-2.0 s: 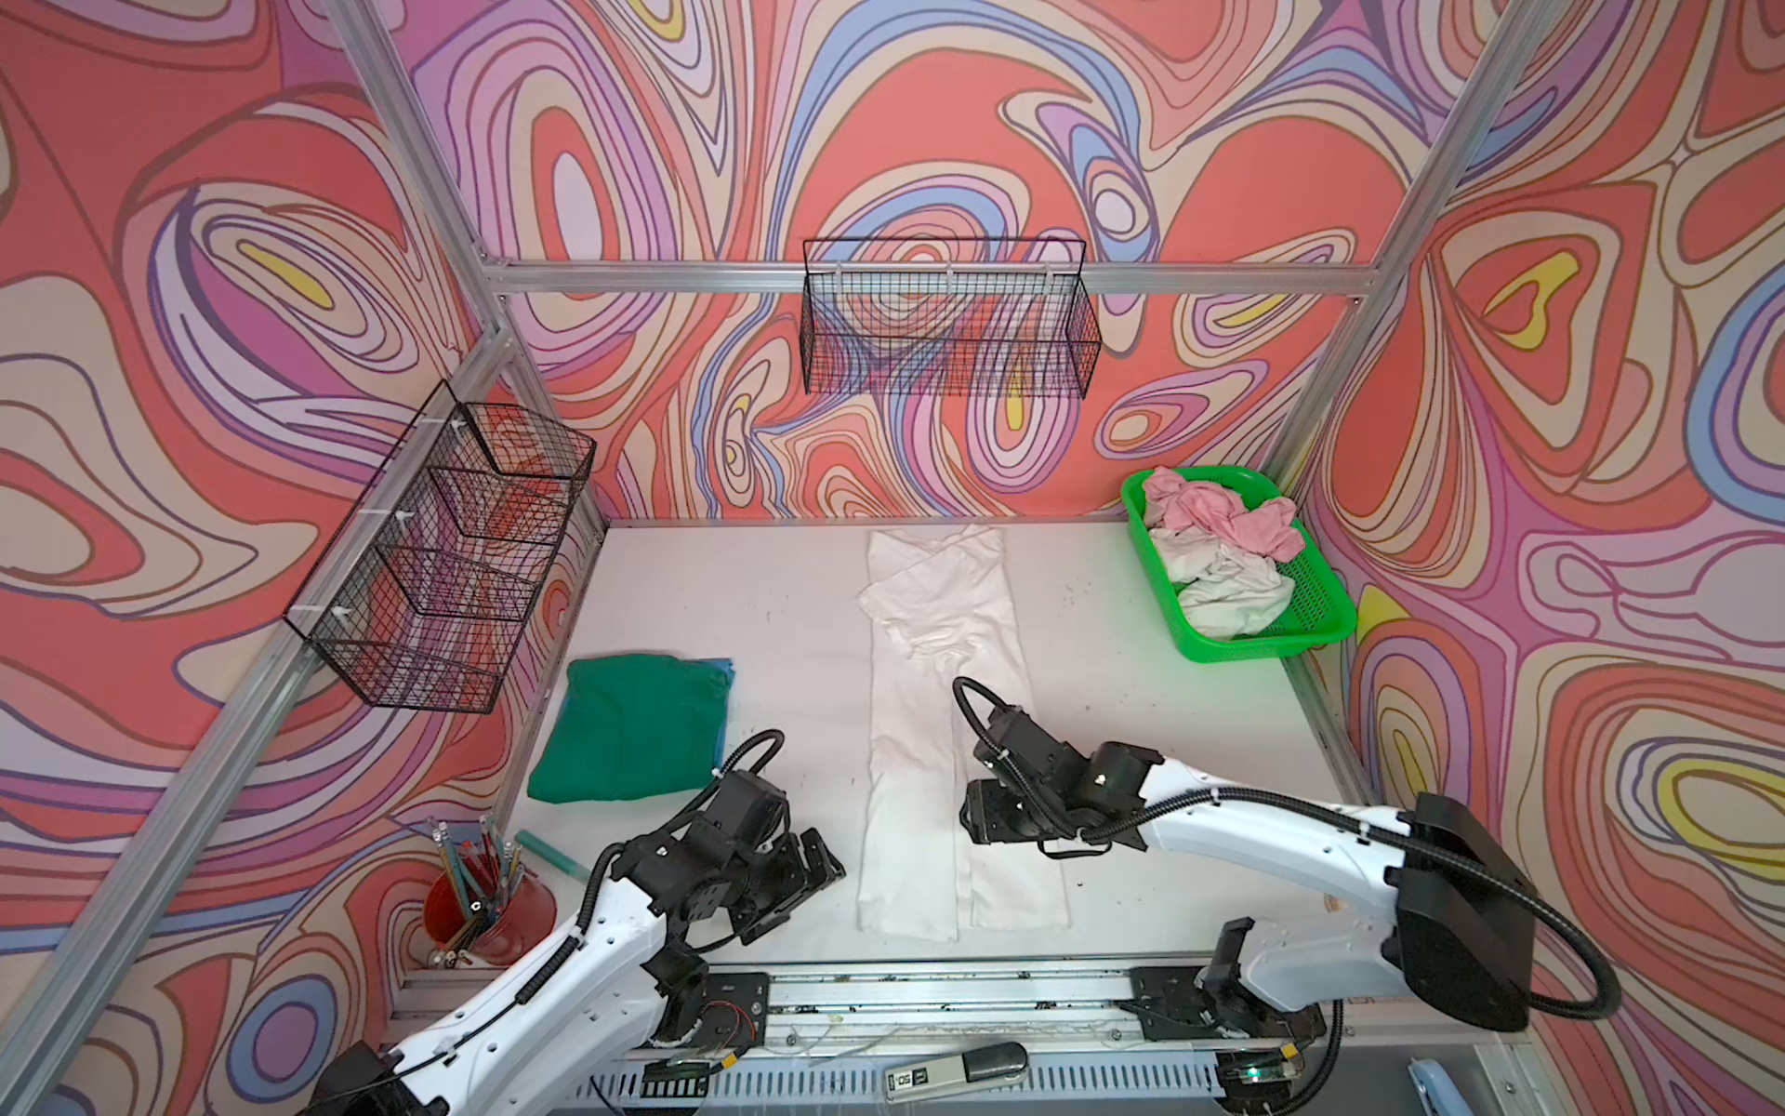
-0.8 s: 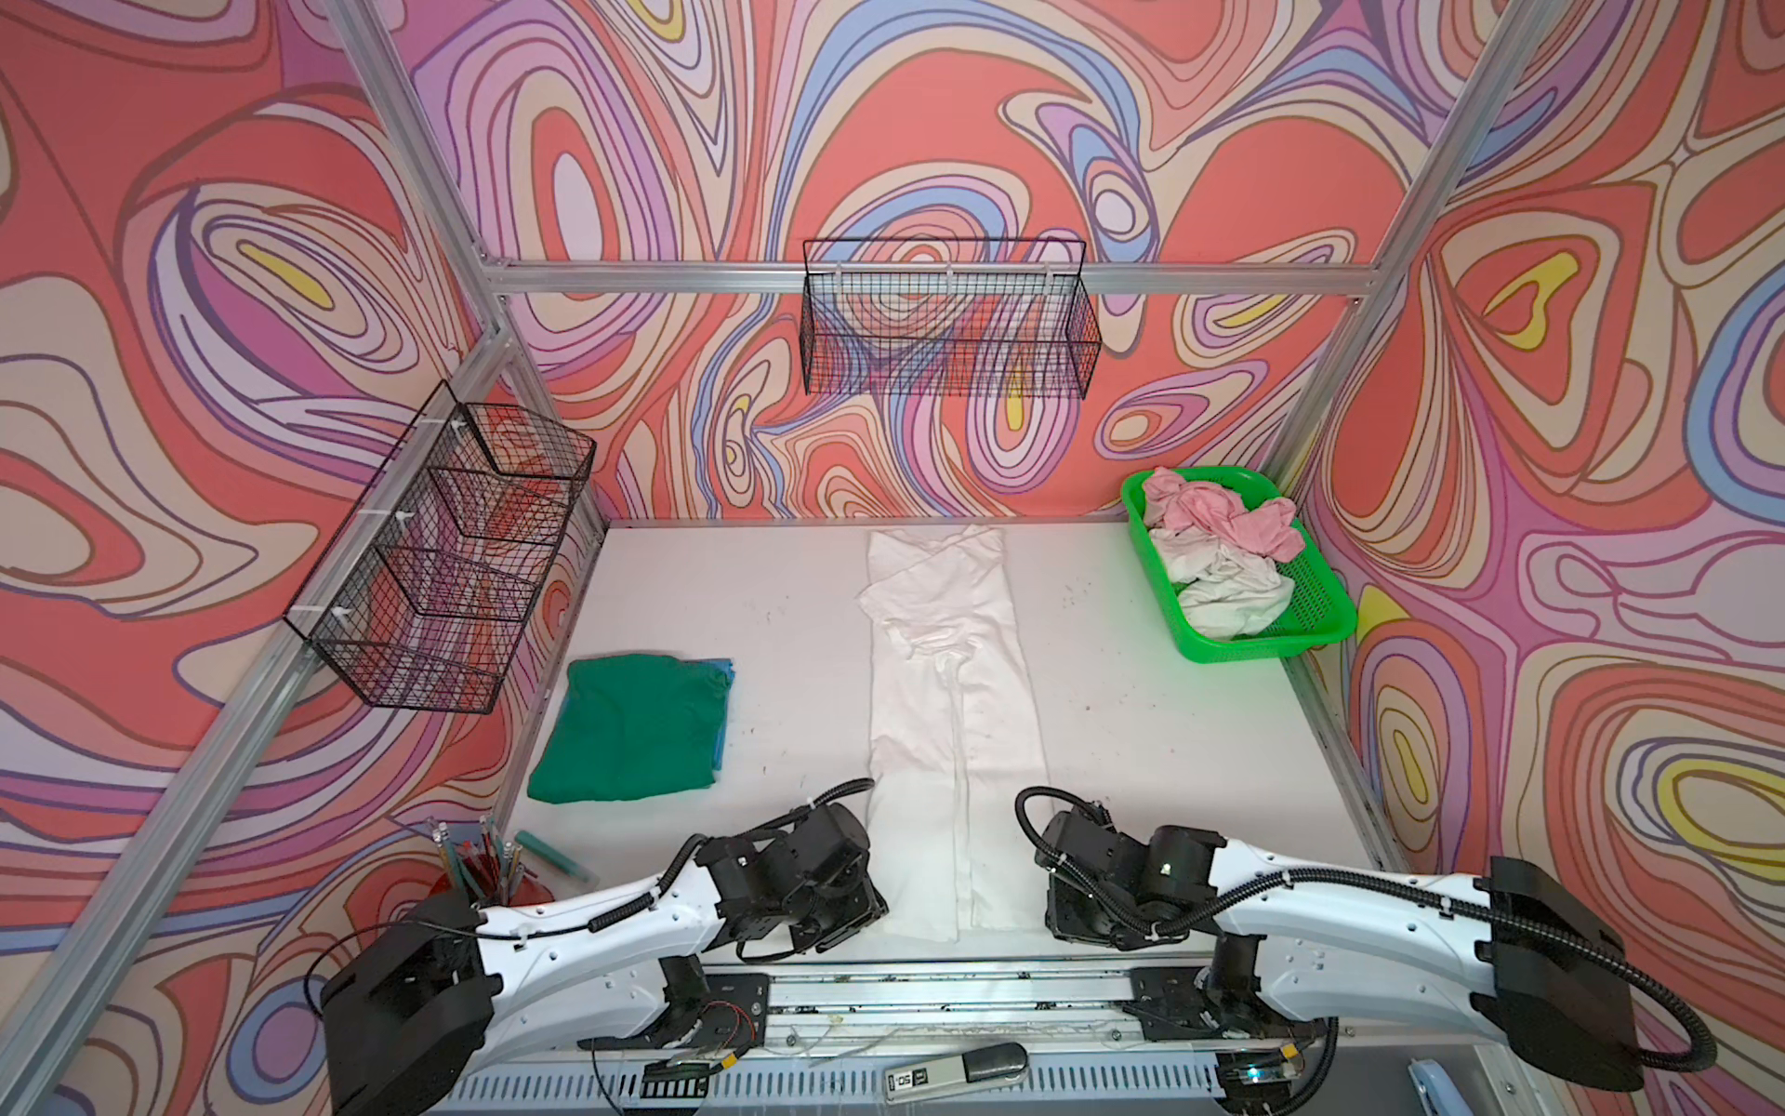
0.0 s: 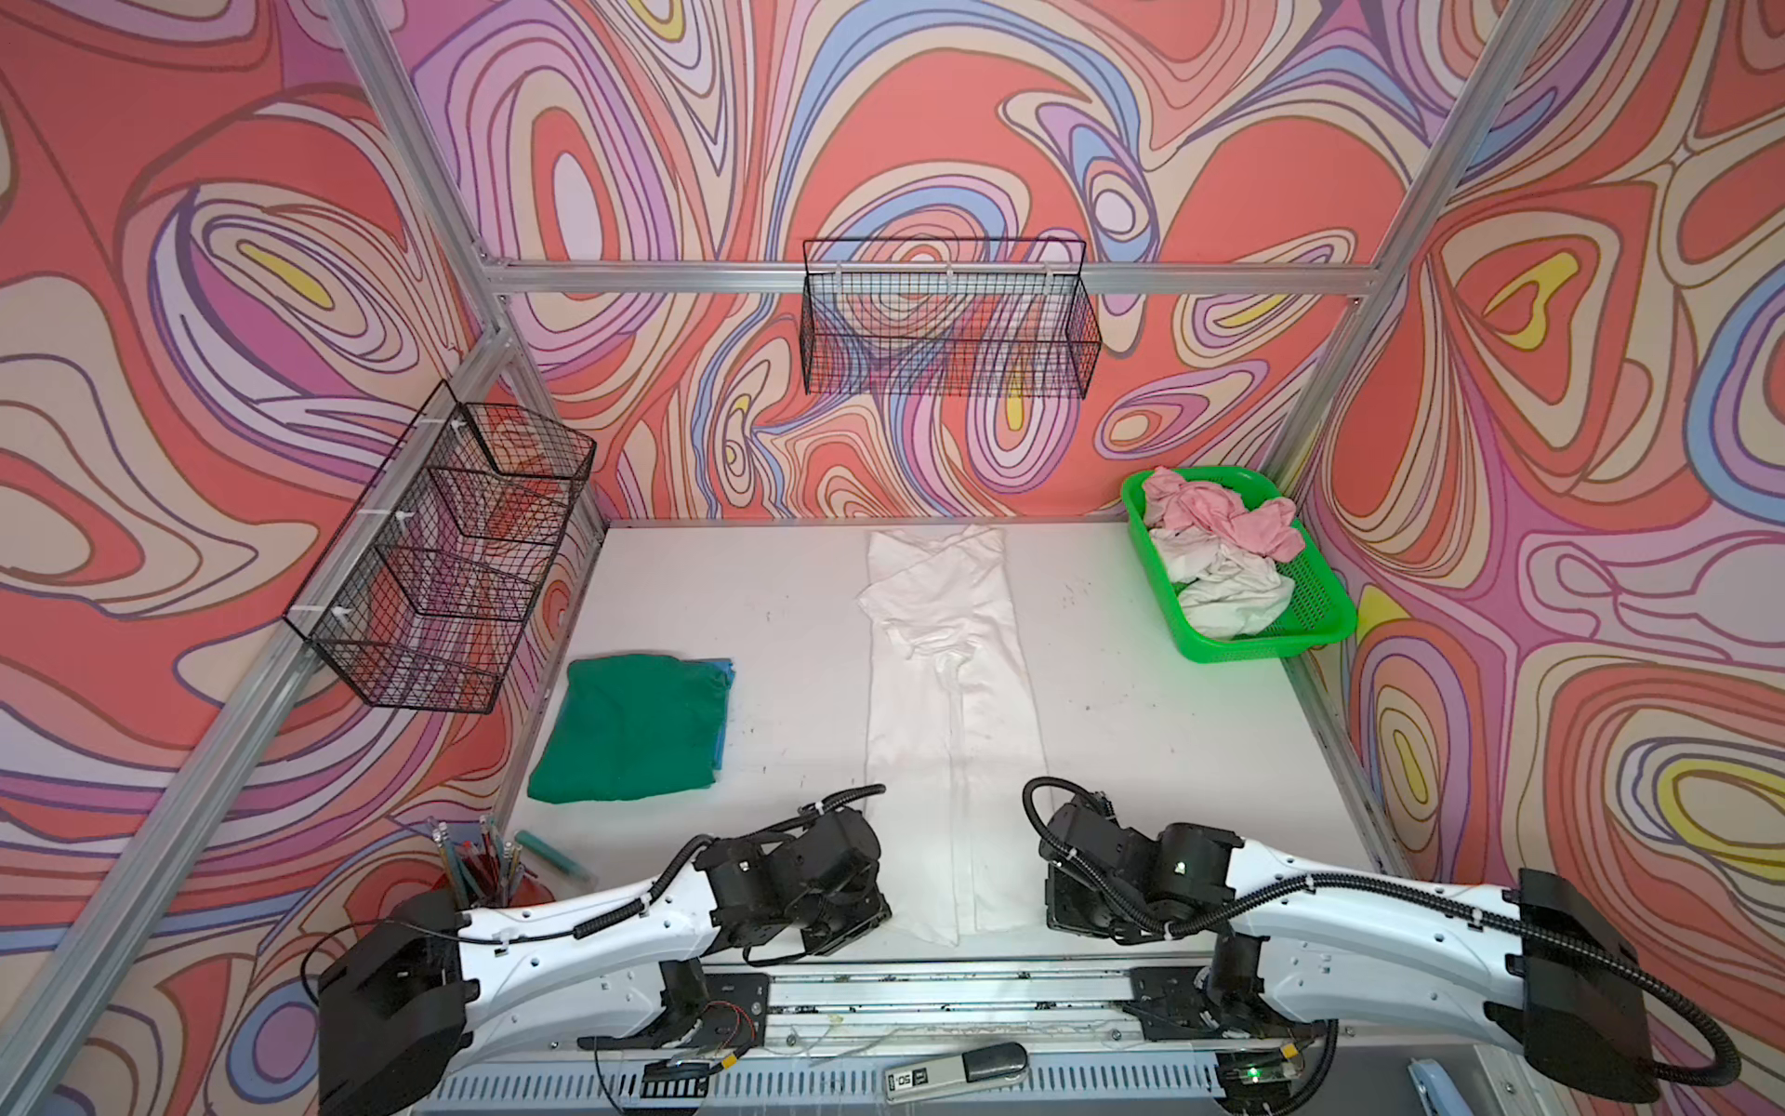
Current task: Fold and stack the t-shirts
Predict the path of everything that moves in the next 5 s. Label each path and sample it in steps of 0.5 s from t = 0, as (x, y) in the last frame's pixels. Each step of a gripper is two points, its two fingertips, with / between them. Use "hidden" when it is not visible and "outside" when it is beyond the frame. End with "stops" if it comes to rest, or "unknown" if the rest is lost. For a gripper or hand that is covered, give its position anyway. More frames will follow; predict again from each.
white t-shirt with black print: (948, 734) (948, 728) (946, 676) (947, 663) (947, 654) stops
robot's left gripper: (886, 914)/(887, 913) (884, 879)/(885, 878) (868, 781)/(870, 780) (882, 696)/(883, 695) (892, 659)/(893, 658) (884, 643)/(886, 642) (892, 642)/(892, 641) (885, 640)/(896, 630) (881, 624)/(904, 601) (851, 640)/(895, 598) (830, 736)/(877, 697)
robot's right gripper: (1052, 911)/(1052, 911) (1049, 875)/(1049, 875) (1042, 751)/(1042, 751) (1032, 686)/(1032, 686) (1017, 651)/(1017, 651) (1009, 643)/(1009, 643) (1006, 636)/(1006, 636) (1009, 639)/(1009, 639) (1001, 622)/(1020, 630) (1007, 623)/(1036, 635) (1017, 695)/(1037, 702)

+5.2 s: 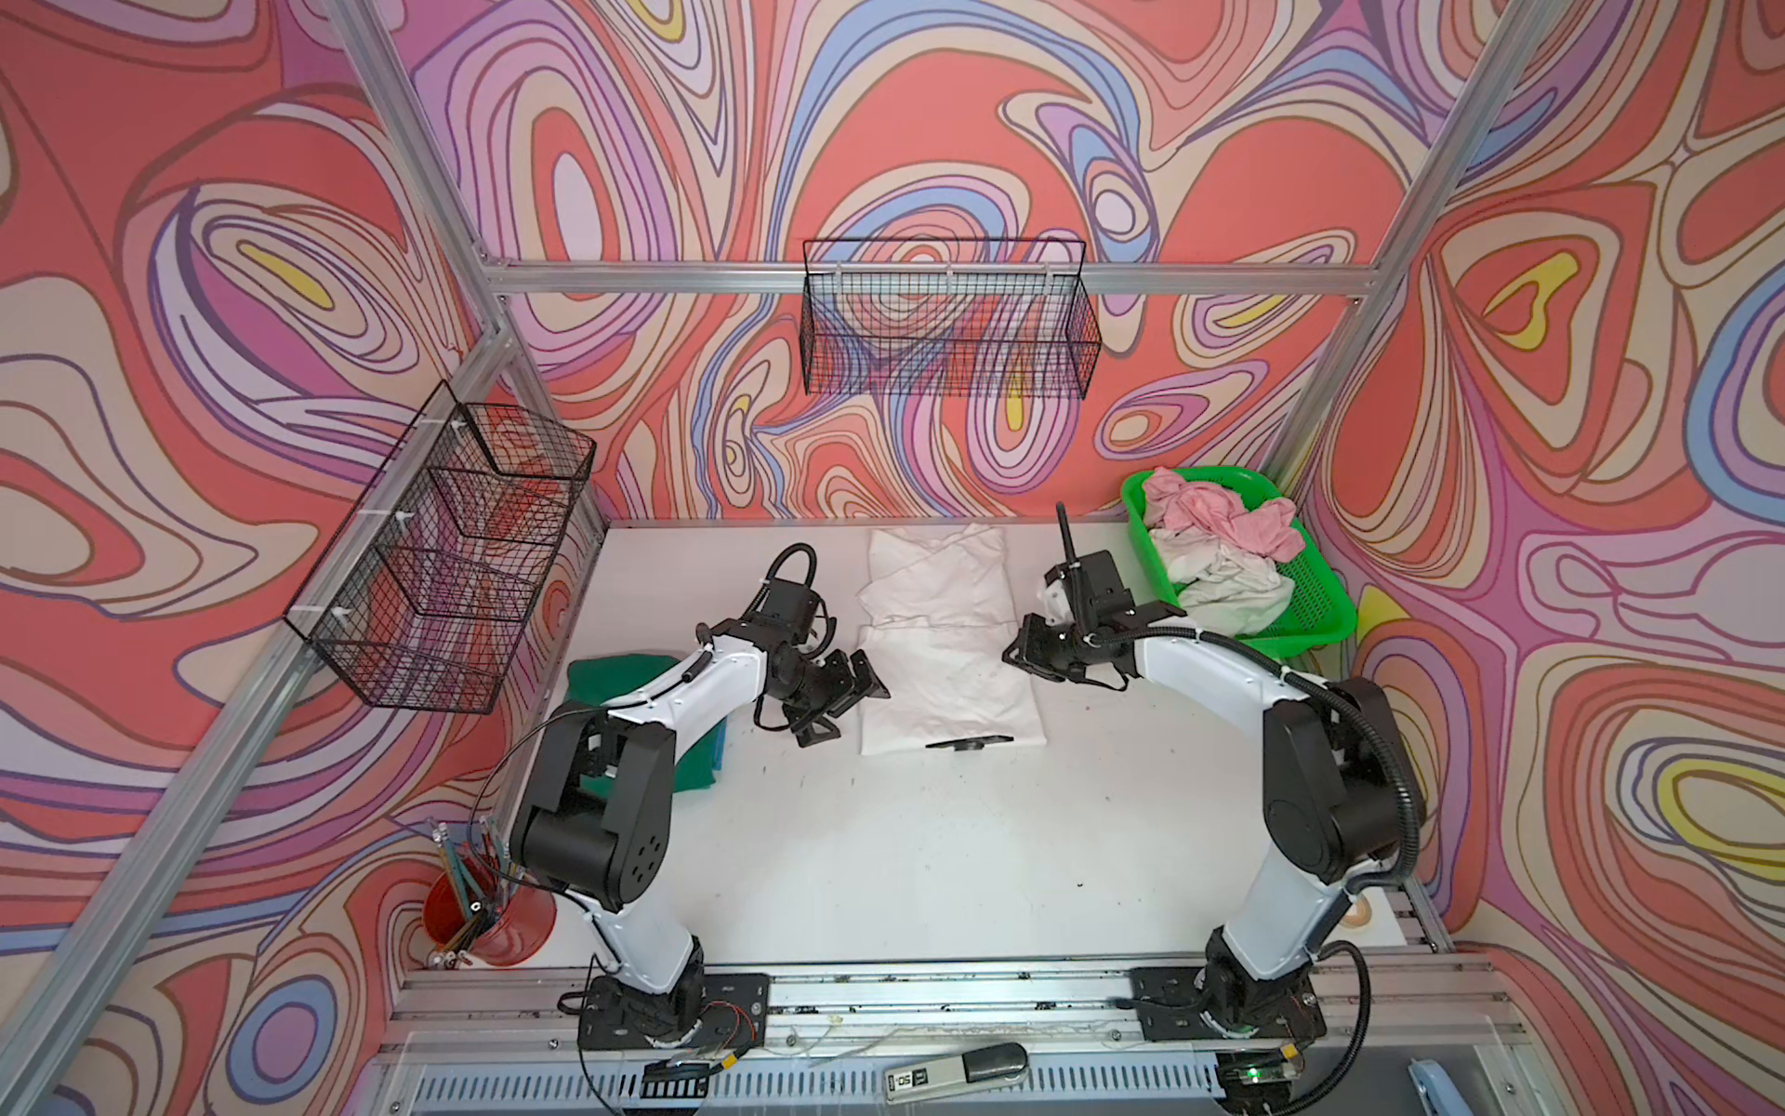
white t-shirt with black print: (946, 644) (946, 644) (946, 644) (948, 647) (938, 675) (927, 705) (923, 717) stops
robot's left gripper: (843, 731)/(890, 695) (883, 709)/(927, 678) (893, 730)/(937, 699) (897, 744)/(941, 713) (898, 788)/(941, 761) (856, 834)/(912, 805) (800, 843)/(861, 809) (812, 864)/(860, 833) (830, 854)/(856, 834) (842, 842)/(843, 842) (839, 842)/(841, 841)
robot's right gripper: (1003, 657)/(1011, 660) (992, 647)/(992, 647) (994, 662)/(1008, 671) (996, 738)/(1008, 747) (1033, 798)/(1047, 809) (1042, 798)/(1071, 816) (1015, 824)/(1049, 837) (1002, 820)/(1030, 831) (1002, 821)/(1029, 832) (997, 830)/(1020, 842) (1006, 838)/(1006, 838)

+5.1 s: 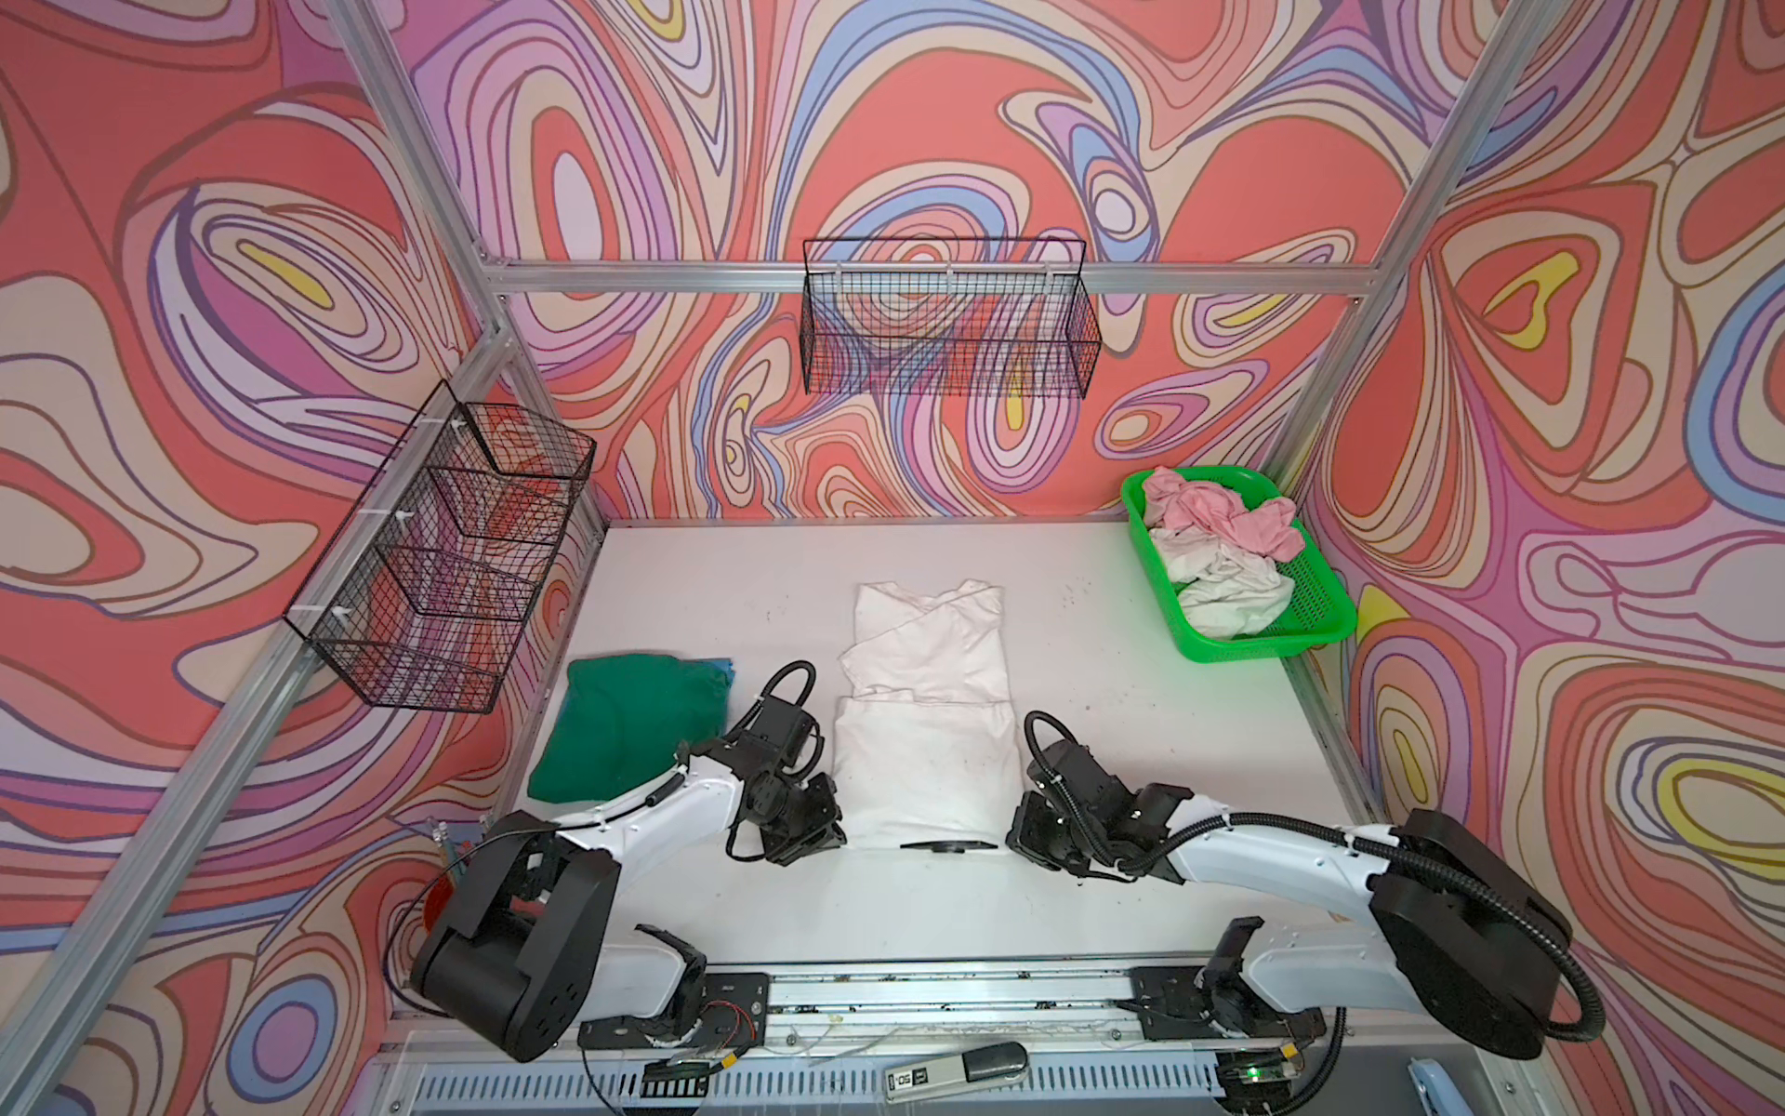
white t-shirt with black print: (926, 723) (929, 703) (933, 683) (936, 672) (940, 666) (941, 661) (940, 657) (938, 654) (937, 653) (939, 655) (938, 676)
robot's left gripper: (841, 841)/(842, 840) (848, 802)/(849, 800) (856, 702)/(857, 700) (875, 654)/(877, 653) (878, 626)/(879, 624) (875, 611)/(876, 610) (872, 605)/(873, 604) (859, 606)/(881, 577) (892, 605)/(925, 568) (895, 624)/(925, 592) (881, 652)/(909, 617)
robot's right gripper: (1010, 840)/(1010, 840) (1017, 810)/(1017, 810) (1014, 694)/(1014, 694) (1017, 650)/(1017, 650) (1012, 611)/(1012, 611) (1006, 599)/(1006, 599) (1001, 599)/(1001, 599) (994, 581)/(1010, 594) (992, 578)/(999, 585) (969, 596)/(976, 601) (973, 625)/(988, 635)

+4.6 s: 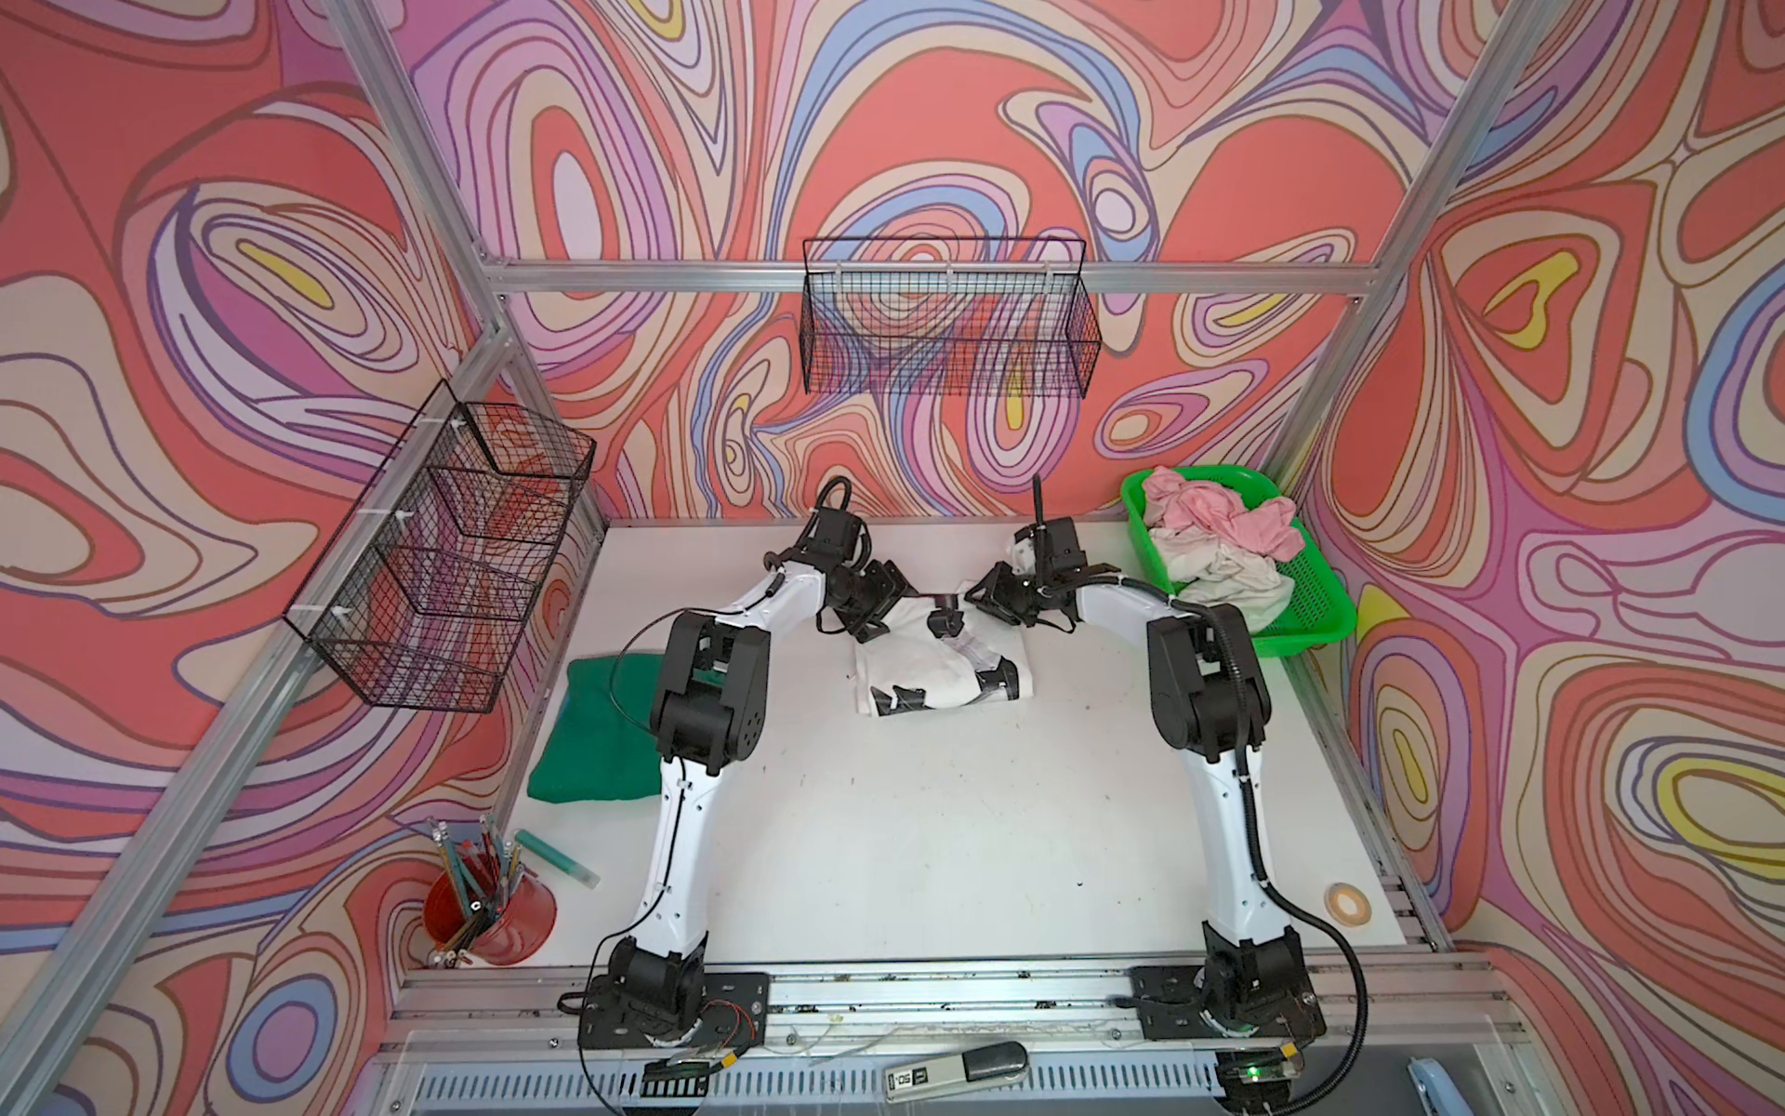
white t-shirt with black print: (940, 656) (937, 681) (937, 681) (937, 681) (937, 681) (937, 681) (935, 681) (929, 683) (918, 684) (868, 671) (737, 623)
robot's left gripper: (890, 626)/(919, 594) (876, 659)/(905, 622) (908, 715)/(939, 678) (902, 677)/(942, 637) (818, 713)/(870, 675) (842, 733)/(890, 702) (862, 728)/(896, 705) (878, 725)/(902, 708) (880, 724)/(902, 710) (840, 682)/(844, 679) (674, 636)/(679, 633)
robot's right gripper: (966, 598)/(976, 605) (977, 634)/(992, 644) (953, 700)/(970, 708) (964, 668)/(991, 680) (999, 668)/(1044, 686) (995, 679)/(1030, 693) (975, 676)/(995, 689) (946, 683)/(962, 697) (932, 697)/(934, 698) (876, 678)/(877, 680) (726, 642)/(727, 643)

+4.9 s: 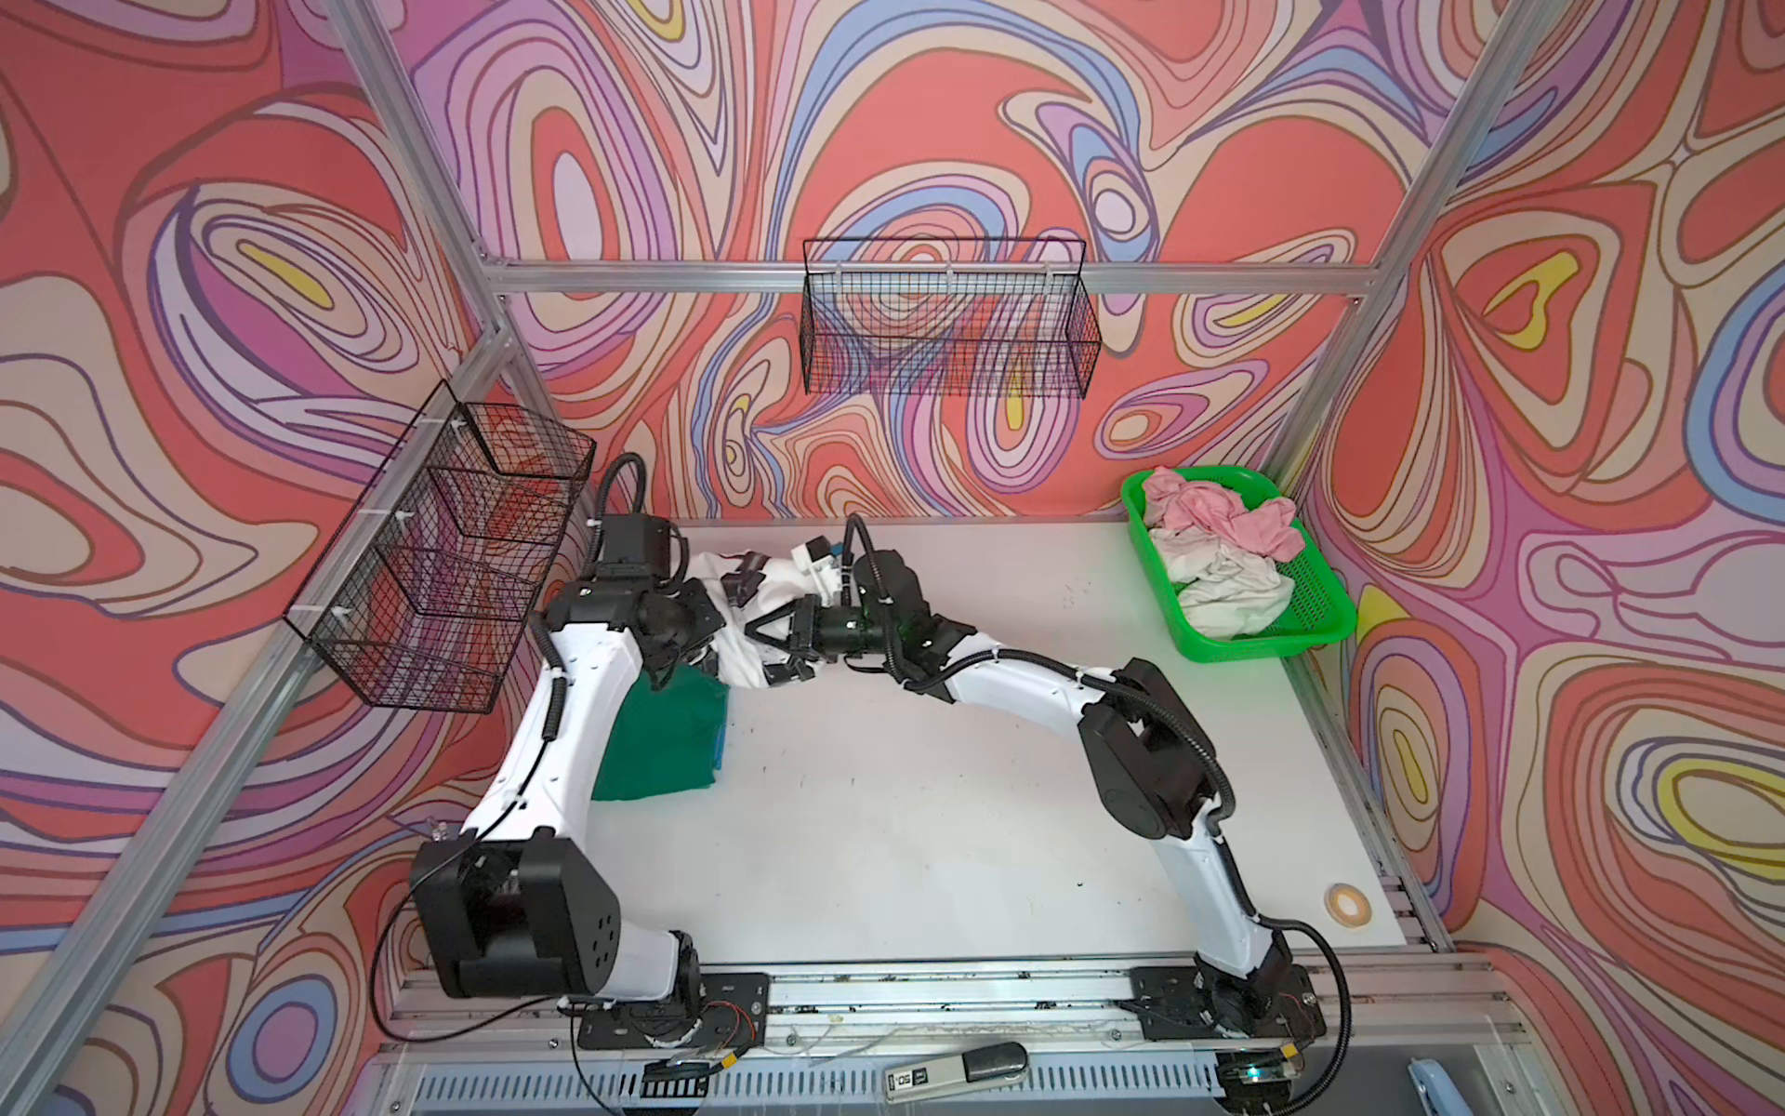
white t-shirt with black print: (748, 617) (672, 667) (645, 694) (628, 722) (625, 742) stops
robot's left gripper: (701, 630)/(706, 627) (601, 651)/(607, 647) (573, 679)/(579, 676) (538, 714)/(600, 677) (551, 725)/(615, 679) (562, 700)/(632, 650) (643, 697)/(713, 668) (641, 702)/(710, 678) (637, 700)/(706, 681) (667, 680)/(734, 671) (668, 676)/(737, 668)
robot's right gripper: (746, 631)/(748, 632) (660, 677)/(662, 678) (636, 706)/(638, 707) (648, 749)/(649, 749) (657, 752)/(659, 752) (677, 721)/(712, 728) (852, 632)/(905, 638) (1170, 625)/(1239, 653) (1145, 656)/(1211, 673) (1142, 641)/(1205, 656) (1141, 640)/(1204, 655)

